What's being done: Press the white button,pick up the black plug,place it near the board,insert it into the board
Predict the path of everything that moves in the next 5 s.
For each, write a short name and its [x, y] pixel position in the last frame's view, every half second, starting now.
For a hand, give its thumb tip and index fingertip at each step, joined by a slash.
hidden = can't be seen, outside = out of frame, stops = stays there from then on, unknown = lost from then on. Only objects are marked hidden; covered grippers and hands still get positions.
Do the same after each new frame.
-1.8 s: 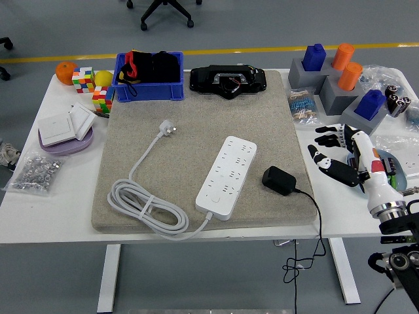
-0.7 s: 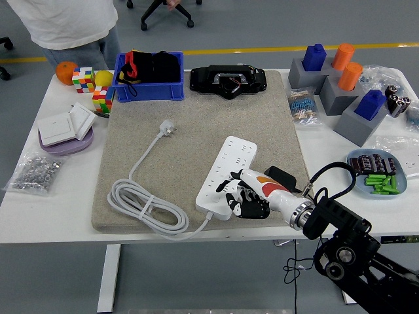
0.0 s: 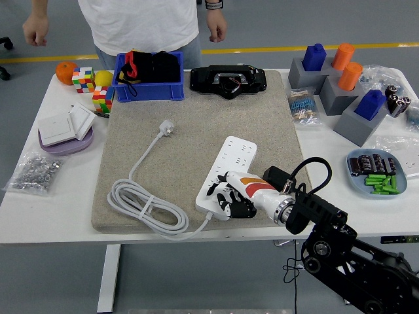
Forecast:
right robot hand: [219, 195]/[208, 194] [225, 194]/[215, 194] [224, 197]/[213, 197] [225, 199]/[214, 200] [226, 200]/[215, 201] [228, 194]/[216, 195] [242, 163]/[229, 162] [269, 171]/[274, 149] [275, 185]/[286, 154] [275, 193]/[284, 162] [275, 190]/[277, 165]
human hand on the left: [45, 43]/[37, 45] [73, 44]/[65, 45] [47, 58]/[37, 57] [96, 109]/[88, 115] [136, 139]/[130, 152] [137, 139]/[131, 150] [186, 174]/[186, 192] [199, 187]/[201, 205] [197, 187]/[201, 205] stops
human hand on the right: [213, 39]/[219, 41] [232, 52]/[239, 54] [230, 45]/[240, 46] [223, 106]/[250, 111] [219, 148]/[257, 157] [219, 148]/[257, 157] [242, 66]/[263, 71] [228, 66]/[245, 68] [220, 72]/[238, 74] stops

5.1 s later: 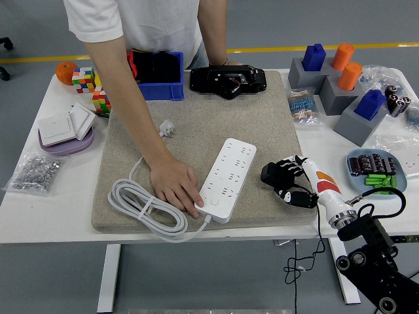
black plug adapter: [278, 177] [258, 162] [240, 169] [242, 172] [244, 174] [244, 174] [244, 172] [243, 173] [245, 174] [246, 170] [244, 169]
right robot hand: [275, 189]/[276, 164] [256, 175]/[258, 148] [239, 182]/[239, 155] [241, 185]/[241, 158] [242, 187]/[242, 161] [242, 187]/[242, 161] [242, 186]/[241, 159] [241, 186]/[241, 159] [243, 187]/[241, 161] [244, 184]/[243, 157] [242, 183]/[241, 156]
human hand on the left: [196, 185]/[202, 205] [196, 185]/[202, 205] [196, 185]/[202, 205] [196, 185]/[202, 205] [196, 185]/[202, 205] [196, 185]/[202, 205] [196, 185]/[202, 205] [196, 185]/[202, 205] [196, 185]/[202, 205] [208, 180]/[201, 211] [211, 192]/[208, 220]
human hand on the right: [217, 73]/[236, 75] [217, 73]/[236, 75] [217, 73]/[236, 75] [217, 73]/[236, 75] [217, 73]/[236, 75] [217, 73]/[236, 75] [217, 73]/[236, 75] [217, 73]/[236, 75] [217, 73]/[236, 75] [217, 73]/[236, 75] [224, 70]/[249, 70]

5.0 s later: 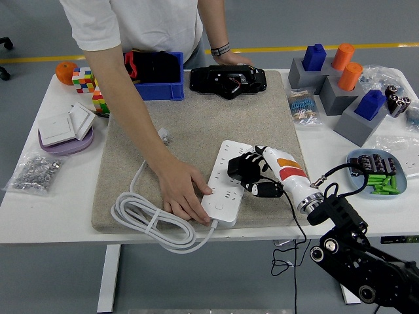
black plug adapter: [244, 169] [247, 173] [247, 175] stops
right robot hand: [242, 183]/[241, 156] [246, 187]/[244, 160] [245, 189]/[244, 162] [246, 189]/[244, 163] [244, 190]/[243, 164] [244, 190]/[243, 164] [244, 190]/[243, 162] [245, 192]/[243, 165] [245, 190]/[242, 162] [244, 191]/[240, 162] [240, 192]/[237, 160]
human hand on the left: [211, 192]/[208, 220] [209, 194]/[208, 220] [209, 194]/[208, 221] [209, 194]/[209, 221] [209, 195]/[210, 221] [208, 196]/[211, 222] stops
human hand on the right: [224, 70]/[249, 70] [218, 73]/[238, 74] stops

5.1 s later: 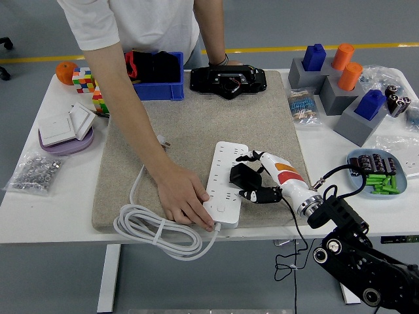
black plug adapter: [245, 177] [245, 177] [245, 177] [245, 177] [245, 177] [245, 177] [244, 177] [240, 177] [237, 176] [230, 177] [229, 177]
white power strip: [225, 184] [225, 184] [225, 184] [225, 184] [225, 184] [225, 184] [225, 184] [224, 184] [221, 185] [215, 186] [216, 186]
right robot hand: [240, 192]/[236, 160] [225, 190]/[237, 141] [232, 176]/[247, 135] [257, 184]/[261, 148] [243, 193]/[242, 166] [232, 192]/[234, 165] [231, 194]/[236, 168] [223, 194]/[224, 169] [217, 196]/[217, 171] [209, 202]/[209, 177] [202, 205]/[201, 181]
human hand on the left: [208, 199]/[213, 224] [208, 199]/[212, 224] [208, 199]/[212, 224] [208, 199]/[212, 224] [208, 199]/[212, 224] [207, 199]/[212, 224] [207, 199]/[212, 224] [206, 199]/[210, 224] [204, 200]/[208, 224] [199, 202]/[204, 226] [200, 203]/[204, 225]

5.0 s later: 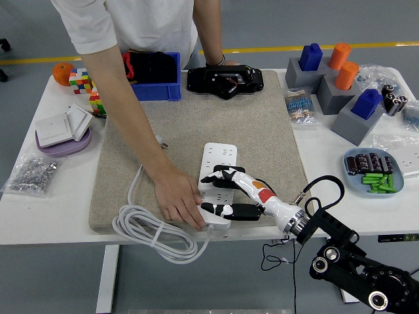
right robot hand: [202, 205]/[201, 181] [213, 184]/[214, 160] [261, 141]/[266, 118] [341, 114]/[352, 96] [391, 107]/[404, 92] [415, 100]/[418, 92] outside outside outside [416, 104]/[418, 95] [415, 106]/[418, 95]
human hand on the left: [200, 203]/[204, 225] [201, 196]/[203, 220] [155, 149]/[151, 173] [29, 25]/[22, 28] [115, 14]/[111, 27] outside outside outside outside outside outside

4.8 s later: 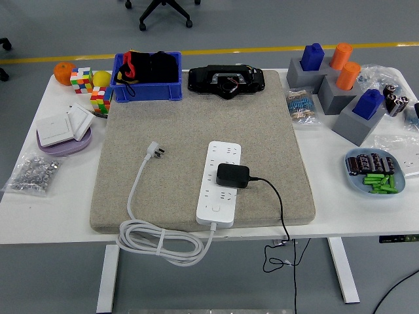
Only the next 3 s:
right robot hand: [416, 105]/[418, 96] [413, 107]/[418, 95] [409, 109]/[418, 95] [406, 111]/[418, 95] stops
left robot hand: outside outside outside [60, 296]/[54, 312] [66, 282]/[59, 301] [64, 283]/[50, 290] [69, 278]/[52, 282]

